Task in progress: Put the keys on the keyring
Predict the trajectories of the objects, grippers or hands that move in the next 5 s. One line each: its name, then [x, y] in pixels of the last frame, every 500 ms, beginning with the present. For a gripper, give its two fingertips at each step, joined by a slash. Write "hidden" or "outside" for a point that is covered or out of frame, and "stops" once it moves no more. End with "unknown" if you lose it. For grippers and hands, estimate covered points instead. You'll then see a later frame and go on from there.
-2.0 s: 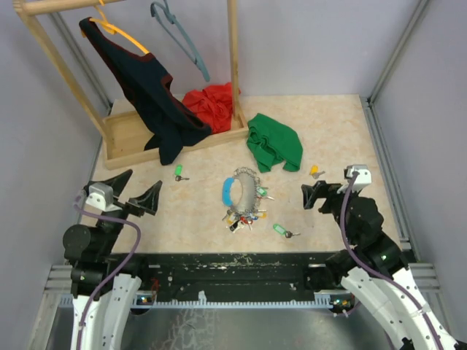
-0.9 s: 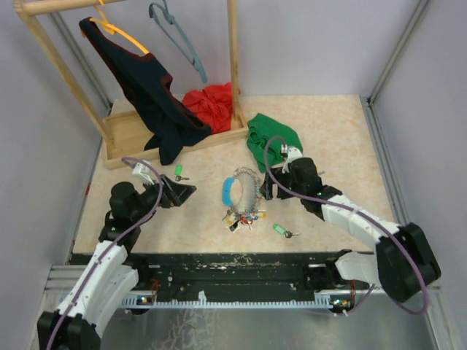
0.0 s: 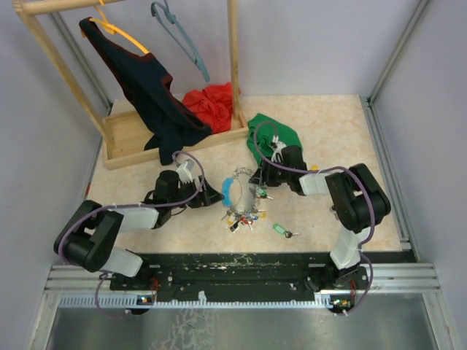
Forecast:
large keyring with blue handle: [243, 195] [239, 200] [240, 200] [235, 194] [227, 184] [222, 182] [222, 189] [221, 191] stops
robot's left gripper: [211, 198]/[224, 196] [213, 197]/[226, 196] [219, 194]/[228, 193] [227, 195]/[227, 195] [218, 178]/[218, 178] [214, 168]/[214, 168] [220, 180]/[220, 180] [221, 184]/[221, 184] stops
robot's right gripper: [250, 181]/[257, 182] [251, 183]/[252, 184] [248, 181]/[248, 181] [247, 180]/[247, 180] [247, 174]/[253, 171] [249, 183]/[256, 177] [246, 190]/[253, 181] [243, 198]/[247, 191] [242, 195]/[245, 190] stops

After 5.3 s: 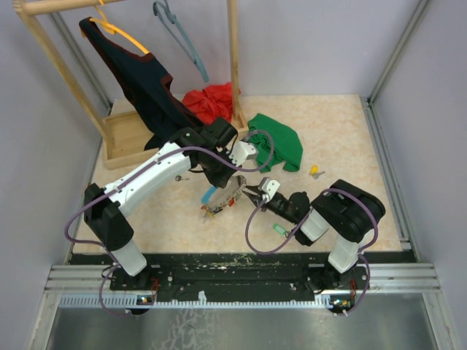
robot's left gripper: [224, 186]/[224, 186] [225, 186]/[225, 186] [228, 183]/[228, 183] [229, 183]/[229, 183] [230, 183]/[230, 183] [229, 183]/[229, 183] [230, 182]/[230, 182] [229, 183]/[229, 183] [218, 181]/[219, 182] [210, 186]/[217, 188] [197, 195]/[212, 196]
robot's right gripper: [243, 190]/[245, 186] [241, 195]/[243, 192] [234, 204]/[235, 201] [231, 204]/[232, 202] [231, 202]/[232, 199] [233, 199]/[235, 196] [232, 200]/[233, 198] [233, 200]/[233, 199] [234, 204]/[235, 203] [236, 200]/[236, 200] [234, 193]/[234, 193]

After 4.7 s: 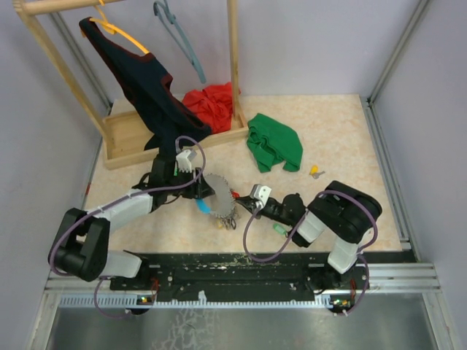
robot's left gripper: [205, 190]/[214, 192] [197, 194]/[212, 198] [212, 186]/[221, 201] [221, 188]/[225, 205] [228, 194]/[228, 200] [230, 196]/[231, 201] [230, 198]/[230, 198] [229, 194]/[229, 194] [229, 194]/[229, 194] [229, 196]/[229, 196] [230, 197]/[230, 197]
robot's right gripper: [235, 198]/[235, 198] [235, 193]/[235, 193] [234, 193]/[235, 192] [233, 196]/[233, 195] [232, 196]/[232, 195] [232, 196]/[232, 195] [232, 196]/[232, 194] [238, 197]/[245, 183] [236, 198]/[242, 183] [233, 199]/[234, 194] [230, 196]/[231, 192]

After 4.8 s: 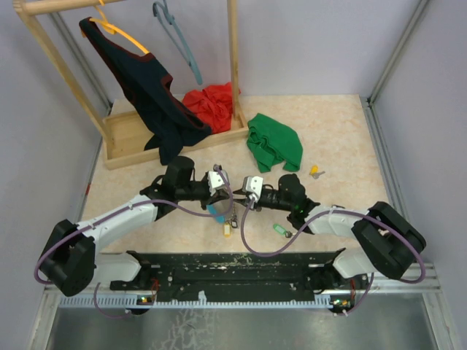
robot's left gripper: [229, 197]/[229, 197] [230, 198]/[230, 198] [228, 196]/[229, 199] [221, 190]/[223, 198] [224, 190]/[226, 199] [226, 194]/[227, 199] [227, 196]/[228, 200] [226, 196]/[226, 200] [227, 197]/[227, 200] stops

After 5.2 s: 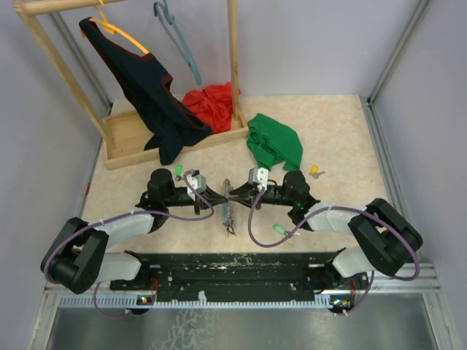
robot's left gripper: [227, 200]/[227, 200] [226, 200]/[226, 200] [226, 200]/[226, 200] [226, 201]/[226, 201] [226, 202]/[226, 202] [226, 202]/[226, 202] [226, 199]/[226, 199] [223, 192]/[223, 192] [225, 190]/[225, 190] stops
robot's right gripper: [229, 197]/[229, 192] [233, 196]/[235, 190] [233, 202]/[234, 196] [233, 201]/[234, 195] [231, 199]/[232, 198] [238, 194]/[243, 188] [253, 193]/[272, 182] [266, 208]/[288, 204] [277, 222]/[291, 222] [280, 226]/[292, 227] [282, 232]/[291, 233]

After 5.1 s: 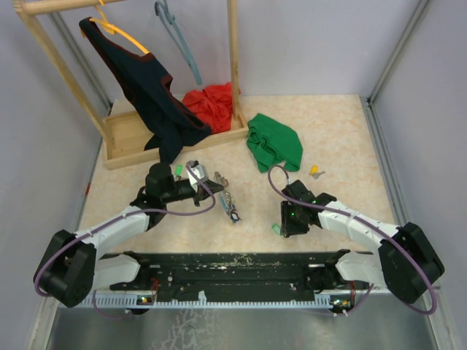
key with green tag: [282, 231] [281, 231] [281, 231] [278, 228] [276, 225] [276, 225] [278, 224] [284, 217] stops
robot's right gripper: [282, 232]/[290, 233] [281, 232]/[285, 232] [277, 231]/[285, 230] [280, 226]/[281, 226] [273, 217]/[278, 217] [268, 226]/[281, 220] [276, 220]/[282, 218] [278, 207]/[283, 206] [282, 211]/[288, 210] [285, 216]/[289, 214] [287, 213]/[288, 213]

